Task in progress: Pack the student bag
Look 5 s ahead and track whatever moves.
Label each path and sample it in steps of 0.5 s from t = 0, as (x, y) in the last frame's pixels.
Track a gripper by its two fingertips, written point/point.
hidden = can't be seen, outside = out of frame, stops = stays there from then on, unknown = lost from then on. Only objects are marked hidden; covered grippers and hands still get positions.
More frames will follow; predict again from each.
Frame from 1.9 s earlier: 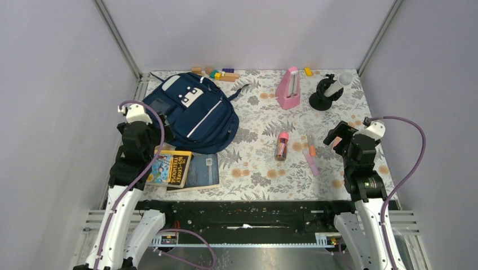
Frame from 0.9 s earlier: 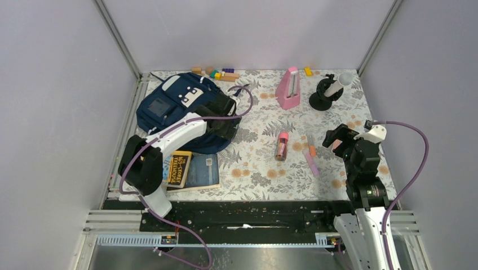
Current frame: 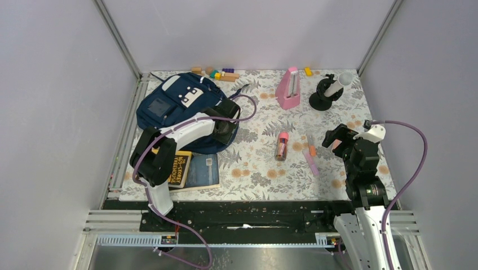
navy blue backpack: (190, 113) (192, 113) (194, 113) (200, 126) (203, 132) (204, 135) (205, 137) (216, 137) (224, 139) stops
yellow paperback book: (168, 169) (168, 169) (168, 169) (165, 169) (161, 168) stops
robot's left gripper: (220, 139)/(225, 142) (222, 139)/(222, 139) (223, 123)/(223, 124) (226, 150)/(226, 150) (226, 164)/(227, 164) (228, 167)/(228, 168) (229, 167)/(229, 168) (225, 160)/(228, 166) (233, 146)/(244, 162) (242, 156)/(255, 174) (240, 161)/(248, 172)
robot's right gripper: (327, 131)/(348, 140) (327, 132)/(348, 140) (311, 134)/(331, 139) (284, 129)/(298, 135) (253, 131)/(264, 138) (247, 135)/(255, 140) (245, 135)/(250, 139) (254, 136)/(254, 136) (262, 139)/(262, 139) stops

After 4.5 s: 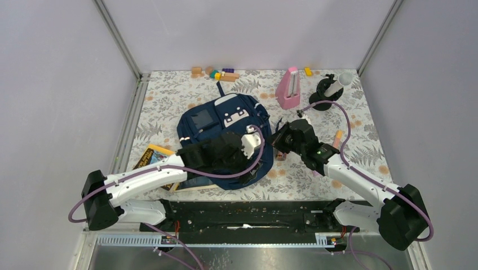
navy blue backpack: (226, 139) (226, 139) (225, 139) (222, 140) (221, 140) (220, 140) (219, 140) stops
robot's left gripper: (243, 158)/(256, 175) (240, 161)/(248, 172) (241, 165)/(241, 165) (230, 164)/(231, 165) (228, 162)/(229, 163) (228, 162)/(228, 163) (226, 162)/(227, 162) (227, 158)/(227, 158) (225, 158)/(226, 158) stops
robot's right gripper: (266, 139)/(266, 139) (266, 139)/(266, 139) (264, 137)/(271, 140) (262, 155)/(272, 149) (251, 165)/(258, 158) (248, 163)/(255, 156) (250, 159)/(250, 158) (257, 153)/(257, 153) (266, 146)/(266, 146) (268, 144)/(268, 144) (268, 142)/(268, 142)

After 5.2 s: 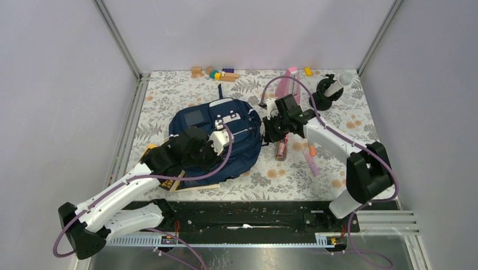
robot's right gripper: (265, 140)/(265, 140) (258, 135)/(258, 135) (262, 133)/(262, 133) (258, 128)/(258, 128) (258, 128)/(258, 128) (260, 120)/(275, 115) (269, 124)/(285, 119) (247, 157)/(254, 150) (237, 158)/(243, 153) (232, 163)/(238, 159) (232, 162)/(235, 160)

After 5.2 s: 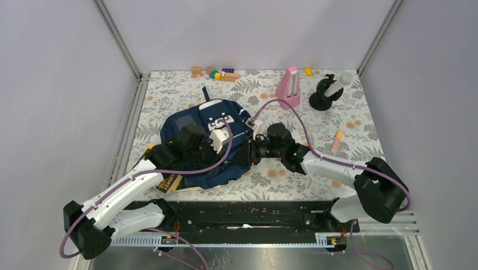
navy blue backpack: (208, 142) (208, 142) (208, 142) (208, 143) (209, 144) (210, 144) (212, 141) (216, 137) (219, 135) stops
robot's left gripper: (224, 164)/(224, 164) (224, 164)/(224, 164) (224, 164)/(224, 165) (224, 164)/(224, 165) (225, 165)/(225, 165) (225, 166)/(225, 166) (225, 156)/(233, 168) (219, 155)/(230, 169) (221, 163)/(231, 176) (222, 167)/(230, 176) (229, 174)/(229, 174)
robot's right gripper: (231, 162)/(234, 160) (231, 163)/(233, 161) (230, 163)/(232, 162) (227, 163)/(229, 161) (230, 166)/(232, 163) (229, 168)/(230, 165) (240, 162)/(240, 162) (257, 153)/(257, 153) (263, 153)/(263, 153) stops

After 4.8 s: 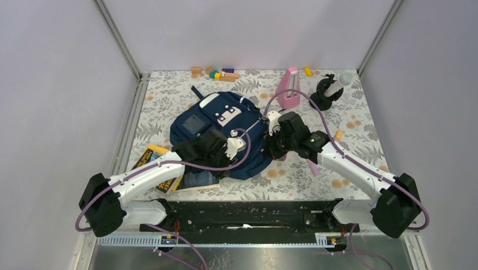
clear pencil tube with pink cap: (282, 146) hidden hidden (288, 146) (291, 147) (300, 148) (305, 148) stops
robot's left gripper: (225, 170)/(229, 175) (232, 175)/(232, 175) (236, 173)/(236, 174) (242, 169)/(242, 169) (226, 150)/(241, 161) (194, 156)/(209, 151) (193, 166)/(203, 156) (196, 164)/(202, 157) (199, 158)/(200, 158) stops
robot's right gripper: (264, 153)/(264, 153) (262, 157)/(262, 157) (256, 166)/(256, 166) (246, 168)/(246, 168) (251, 169)/(251, 169) (252, 171)/(252, 171) (252, 171)/(252, 171) (252, 171)/(252, 171) (252, 172)/(252, 172) (247, 178)/(247, 178) (244, 181)/(244, 181)

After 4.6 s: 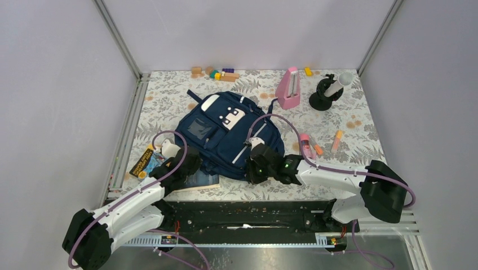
navy blue backpack: (229, 136) (229, 136) (229, 137) (228, 139) (228, 140) (228, 140) (227, 140) (225, 139) (223, 137) (216, 133) (218, 125)
robot's left gripper: (198, 159)/(199, 159) (197, 160)/(198, 159) (197, 160)/(197, 160) (196, 160)/(196, 159) (197, 160)/(197, 160) (197, 161)/(198, 161) (197, 160)/(197, 160) (196, 159)/(196, 159) (190, 151)/(190, 151) (175, 134)/(175, 134) (177, 118)/(177, 118)
robot's right gripper: (246, 179)/(246, 179) (243, 183)/(243, 183) (241, 187)/(241, 187) (229, 186)/(229, 186) (219, 179)/(219, 179) (211, 173)/(211, 173) (205, 171)/(205, 171) (200, 171)/(207, 166) (224, 153)/(240, 144) (256, 138)/(272, 136) (250, 140)/(264, 140)

